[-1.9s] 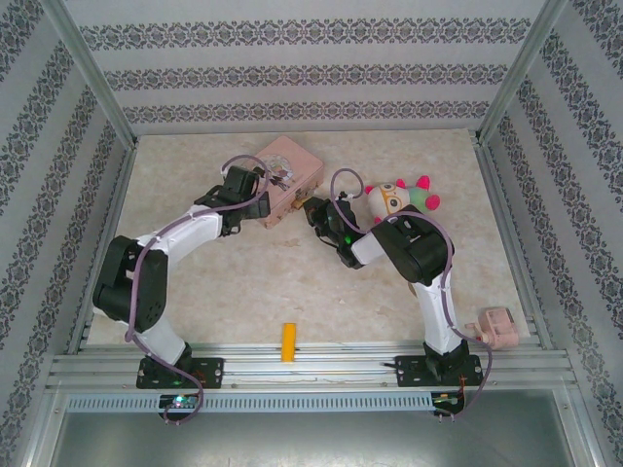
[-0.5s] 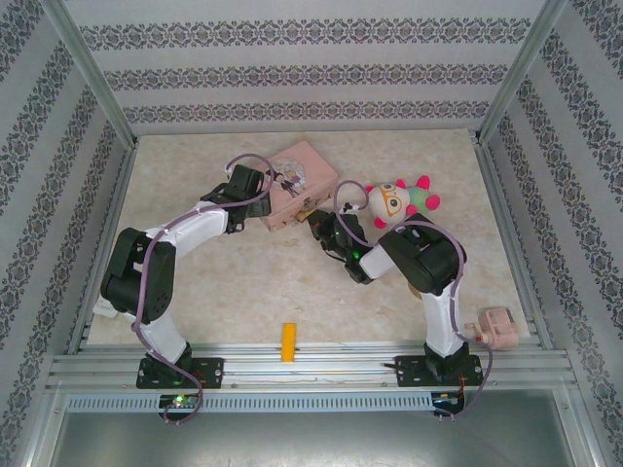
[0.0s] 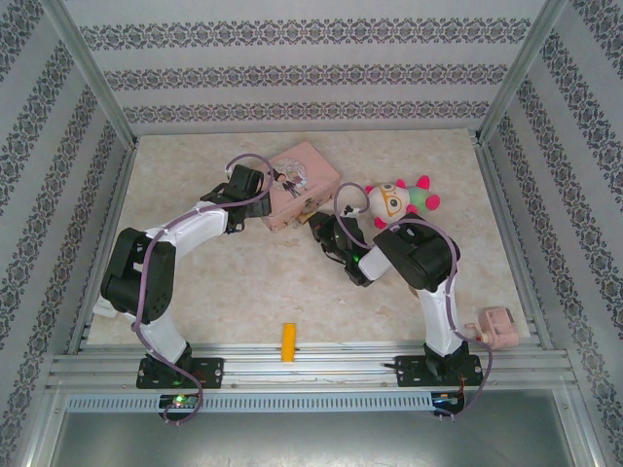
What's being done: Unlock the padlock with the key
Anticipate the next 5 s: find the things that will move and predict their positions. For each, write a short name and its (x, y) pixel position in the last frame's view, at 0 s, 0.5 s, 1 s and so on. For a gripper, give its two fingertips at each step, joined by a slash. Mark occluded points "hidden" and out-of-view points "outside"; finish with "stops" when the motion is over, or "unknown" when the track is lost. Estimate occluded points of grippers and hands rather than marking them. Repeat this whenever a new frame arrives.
pink illustrated box: (296, 187) (296, 185) (296, 185) (296, 185) (296, 186) (296, 186) (296, 185) (295, 183) (293, 183) (288, 182) (282, 180)
brass padlock: (307, 214) (311, 208) (311, 208) (311, 209) (311, 209) (311, 210) (311, 208) (312, 205) (317, 204) (325, 206) (325, 206)
small silver key: (296, 225) (302, 216) (302, 216) (302, 218) (303, 219) (303, 219) (303, 217) (306, 213) (309, 211) stops
robot's left gripper: (230, 204)/(260, 202) (230, 204)/(260, 202) (230, 205)/(260, 202) (230, 205)/(260, 202) (230, 205)/(259, 202) (230, 205)/(259, 202) (230, 205)/(259, 202) (229, 205)/(258, 202) (228, 205)/(258, 203) (220, 200)/(249, 196) (210, 196)/(241, 188)
robot's right gripper: (312, 215)/(312, 215) (318, 208)/(318, 208) (319, 208)/(319, 208) (318, 209)/(318, 209) (318, 209)/(319, 210) (318, 209)/(318, 210) (319, 206)/(319, 206) (323, 199)/(323, 200) (328, 194)/(328, 194) (335, 201)/(335, 201) (327, 163)/(338, 168)

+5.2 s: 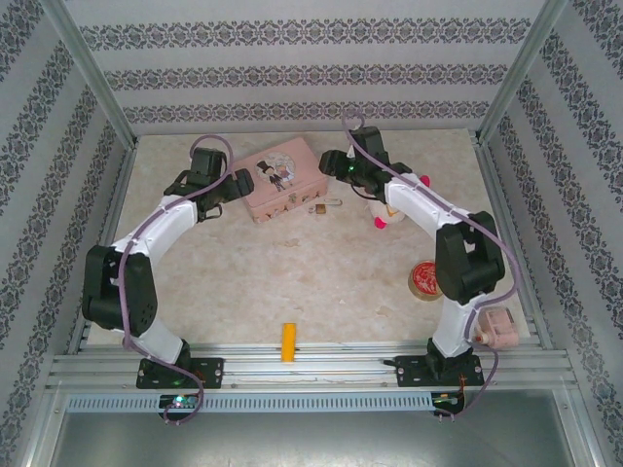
pink illustrated box: (281, 180) (281, 180) (272, 184) (265, 192) (259, 198) (259, 198) (259, 198) (259, 198) (260, 196) stops
robot's left gripper: (214, 193)/(245, 183) (225, 204)/(252, 193) (231, 208)/(251, 199) (216, 217)/(236, 207) (197, 200)/(228, 186) (162, 232)/(195, 217) (153, 235)/(187, 220) (161, 225)/(196, 216) (177, 236)/(210, 232) (184, 215)/(216, 216) (184, 216)/(216, 216)
robot's right gripper: (325, 163)/(340, 168) (314, 167)/(330, 173) (299, 183)/(312, 186) (288, 202)/(303, 205) (305, 199)/(326, 202) (374, 223)/(410, 229) (423, 237)/(457, 252) (419, 230)/(456, 238) (419, 222)/(455, 227) (419, 219)/(455, 225) (410, 215)/(444, 218)

